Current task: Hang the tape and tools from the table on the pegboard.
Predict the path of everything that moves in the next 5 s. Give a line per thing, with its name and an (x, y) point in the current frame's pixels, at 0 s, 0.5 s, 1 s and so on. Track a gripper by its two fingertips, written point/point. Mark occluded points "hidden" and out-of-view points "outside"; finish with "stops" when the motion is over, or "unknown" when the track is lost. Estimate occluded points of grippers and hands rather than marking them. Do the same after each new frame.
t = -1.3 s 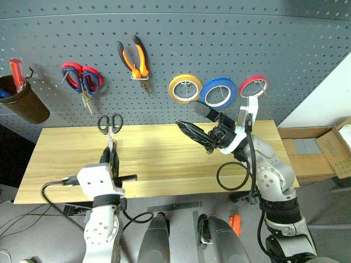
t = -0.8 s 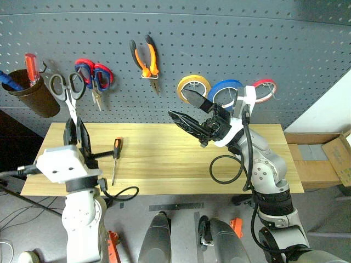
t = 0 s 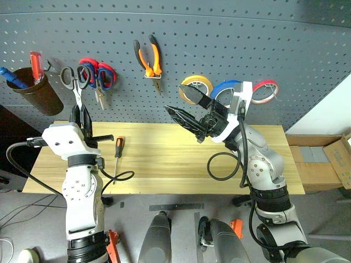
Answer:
black-handled scissors: (77, 87) (87, 88) (89, 84) (85, 84) (81, 86) (74, 87) (76, 87) (78, 86) (83, 84) (89, 81) (91, 80)
orange and black screwdriver: (118, 156) (118, 156) (117, 156) (114, 158) (110, 160) (107, 161) (106, 159) (106, 156) hidden hidden hidden
left gripper: (76, 104)/(83, 104) (77, 110)/(92, 109) (67, 122)/(96, 122) (69, 137)/(101, 136) (83, 144)/(112, 143) (96, 149)/(117, 147) (104, 147)/(111, 146) (104, 144)/(110, 143) outside outside outside
right gripper: (165, 106)/(179, 85) (166, 108)/(181, 87) (164, 115)/(179, 92) (155, 129)/(169, 104) (142, 145)/(155, 118) (137, 153)/(148, 126) (139, 149)/(150, 123) (139, 139)/(152, 112) (134, 112)/(147, 86) (128, 85)/(143, 60) (125, 69)/(143, 46)

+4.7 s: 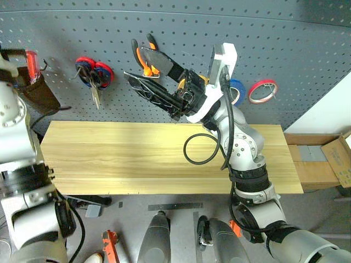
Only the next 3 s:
orange and black screwdriver: hidden hidden hidden (7, 78) (10, 78) (14, 80) hidden
left gripper: outside outside outside (0, 63)/(1, 61) (0, 66)/(7, 62) (0, 68)/(13, 60) (5, 45)/(38, 39)
right gripper: (123, 72)/(140, 48) (126, 67)/(145, 45) (129, 70)/(149, 51) (133, 74)/(153, 54) (134, 77)/(154, 56) (136, 79)/(155, 57) (150, 89)/(167, 65)

